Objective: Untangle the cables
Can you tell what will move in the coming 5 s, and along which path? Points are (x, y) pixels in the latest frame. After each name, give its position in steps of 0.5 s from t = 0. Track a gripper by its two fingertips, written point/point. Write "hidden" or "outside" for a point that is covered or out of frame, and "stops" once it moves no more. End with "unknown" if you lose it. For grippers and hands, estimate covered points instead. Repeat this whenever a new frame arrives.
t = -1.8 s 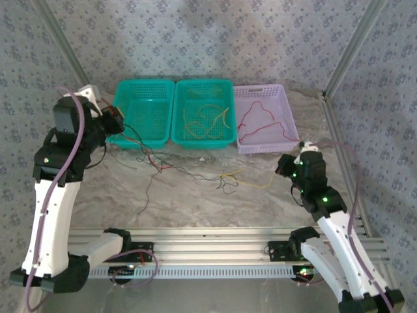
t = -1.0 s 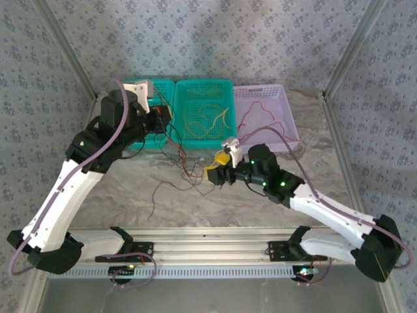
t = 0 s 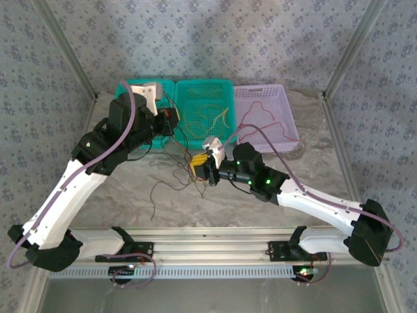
yellow cable: (195, 175) (220, 176) (266, 181) (255, 172) (244, 163) (242, 153) (241, 149) (245, 148) (253, 158) (258, 160) hidden
red cable: (179, 138) (158, 136) (140, 142) (150, 173) (160, 203) (160, 196) stops
short black cable: (180, 138) (166, 138) (155, 156) (153, 165) (151, 173) stops
long black cable: (179, 178) (184, 181) (208, 194) (204, 194) (199, 194) (195, 189) (195, 187) (191, 186) (186, 186) (178, 186) (170, 186)
robot's left gripper: (176, 112)/(176, 112) (154, 113)/(154, 113) (141, 125)/(141, 125) (159, 146)/(176, 146) (201, 164)/(216, 171) (216, 179)/(227, 190) (217, 177)/(226, 186) (217, 180)/(217, 180) (200, 187)/(200, 187) (177, 190)/(177, 190) (140, 168)/(140, 168)
robot's right gripper: (191, 165)/(193, 162) (225, 154)/(225, 154) (275, 145)/(276, 145) (258, 119)/(258, 119) (244, 111)/(244, 111) (243, 103)/(243, 103) (246, 101)/(246, 101) (257, 100)/(257, 100) (291, 102)/(291, 102) (314, 107)/(314, 107) (321, 109)/(321, 109)

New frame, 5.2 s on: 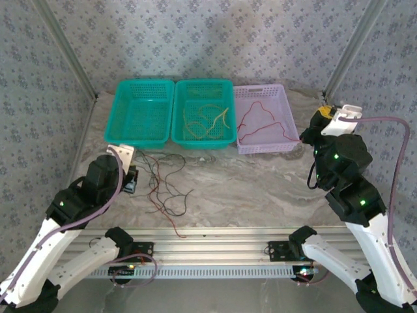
yellow cable: hidden hidden (254, 119) (218, 117) (213, 126) (211, 127) (210, 120) (210, 120) (211, 125) (210, 130) (208, 129)
robot's left gripper: (132, 165)/(132, 165) (147, 163)/(147, 163) (151, 163)/(151, 163) (151, 164)/(151, 164) (150, 165)/(150, 165) (150, 165)/(150, 165) (151, 165)/(151, 165) stops
robot's right gripper: (321, 109)/(321, 109) (274, 89)/(274, 89) (222, 64)/(222, 64) (206, 81)/(206, 81) (198, 101)/(198, 101) (196, 113)/(199, 113) (184, 95)/(196, 91) (184, 95)/(200, 90) (189, 112)/(206, 104) (193, 127)/(210, 116) (190, 119)/(207, 106)

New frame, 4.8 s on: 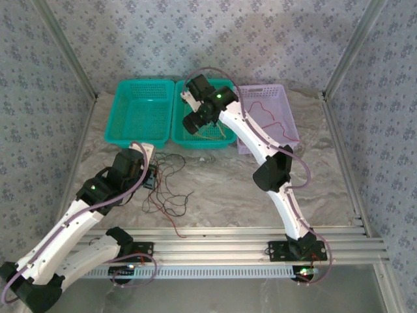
yellow cable: (208, 130) (207, 127) (207, 133) (210, 136) (209, 135) (210, 132) (216, 127) (219, 124) (220, 120) (222, 119) (220, 123)
teal plastic basket: (204, 113) (204, 113) (207, 117) (209, 120) stops
robot's left gripper: (153, 167)/(153, 167) (153, 167)/(153, 167) (154, 167)/(154, 167) (154, 167)/(154, 167) (153, 167)/(156, 168) (151, 166)/(157, 168) (156, 162)/(174, 167) (192, 149)/(214, 159) (199, 123)/(221, 132) (205, 113)/(225, 120) (204, 107)/(219, 111)
robot's right gripper: (192, 126)/(208, 113) (199, 108)/(201, 107) (204, 125)/(204, 124) (201, 131)/(207, 130) (199, 120)/(213, 113) (191, 113)/(207, 97) (186, 106)/(206, 96) (180, 106)/(198, 100) (180, 96)/(196, 93) (182, 90)/(194, 91) (176, 94)/(187, 95)

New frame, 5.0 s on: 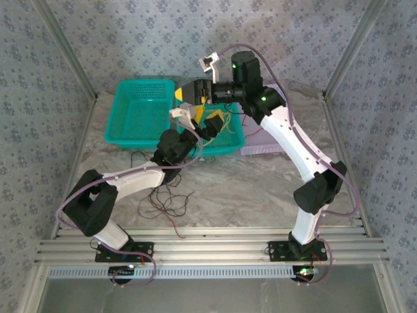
yellow cable: (220, 123) (220, 122) (221, 127) (220, 130) (218, 129) (218, 129) (218, 129) (221, 130) stops
robot's left gripper: (204, 107)/(219, 110) (206, 102)/(208, 102) (218, 107)/(218, 107) (220, 121)/(223, 122) (205, 116)/(224, 120) (184, 110)/(205, 111) (159, 121)/(181, 116) (145, 176)/(167, 167) (138, 203)/(158, 191) (146, 206)/(157, 199) (151, 204)/(153, 202)
robot's right gripper: (176, 95)/(187, 95) (175, 98)/(183, 96) (209, 88)/(227, 84) (222, 110)/(242, 103) (228, 120)/(248, 112) (228, 124)/(249, 117) (209, 163)/(228, 155) (180, 191)/(195, 183) (173, 181)/(187, 177) (172, 179)/(185, 176) (167, 176)/(177, 174)

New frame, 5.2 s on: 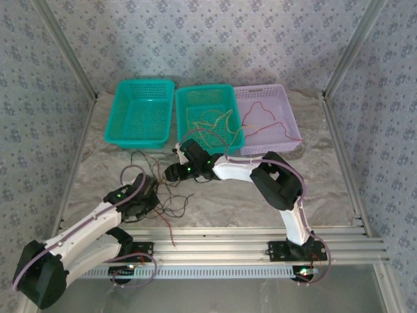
red cable: (159, 198) (160, 192) (160, 187) (161, 181) (159, 175) (152, 169) (146, 162) (136, 159) (128, 159) (156, 157) (173, 160)
short black cable: (154, 175) (155, 175) (157, 173) (159, 172) (161, 169) (161, 164) (162, 159) (153, 158) (139, 160) (165, 156) (175, 162)
long black cable: (167, 192) (167, 188) (169, 189) (170, 189) (180, 188) (203, 184) (225, 180) (243, 179) (246, 182) (223, 188) (218, 196)
robot's left gripper: (152, 202)/(152, 202) (152, 184)/(152, 184) (151, 176)/(151, 176) (154, 168)/(154, 168) (150, 166)/(150, 166) (136, 160)/(136, 160) (126, 156)/(126, 156) (118, 150)/(118, 150) (115, 143)/(115, 143) (146, 143)/(146, 143) (165, 144)/(165, 144)
robot's right gripper: (168, 176)/(176, 174) (170, 180)/(178, 178) (180, 178)/(190, 174) (169, 196)/(177, 189) (181, 187)/(183, 185) (214, 161)/(215, 161) (270, 146)/(270, 146) (291, 148)/(291, 148) (282, 146)/(282, 146) (231, 164)/(236, 163) (207, 167)/(219, 158)

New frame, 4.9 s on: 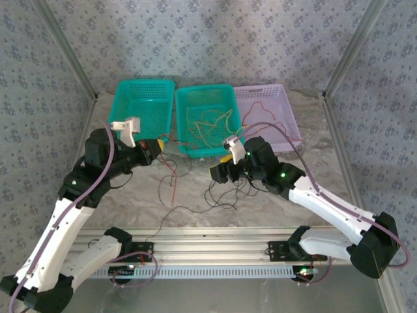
red cable: (172, 159) (177, 162) (180, 163) (185, 156) (196, 146) (195, 144) (194, 153) (206, 146) (245, 135) (263, 132) (261, 130)
short black cable: (174, 162) (180, 163) (186, 164) (192, 162) (200, 152) (198, 149) (194, 155) (184, 144) (159, 115) (105, 76) (121, 75)
robot's left gripper: (162, 143)/(162, 143) (169, 146)/(169, 146) (172, 148)/(172, 148) (167, 152)/(173, 151) (161, 158)/(175, 157) (164, 160)/(176, 161) (170, 155)/(176, 156) (157, 147)/(157, 147) (123, 102)/(123, 102) (85, 53)/(85, 53) (100, 38)/(100, 38)
robot's right gripper: (210, 169)/(222, 162) (193, 166)/(204, 156) (198, 154)/(204, 149) (210, 147)/(210, 147) (224, 138)/(224, 138) (222, 137)/(222, 137) (211, 147)/(211, 147) (230, 142)/(230, 142) (272, 140)/(272, 140) (278, 144)/(278, 144) (275, 143)/(275, 143)

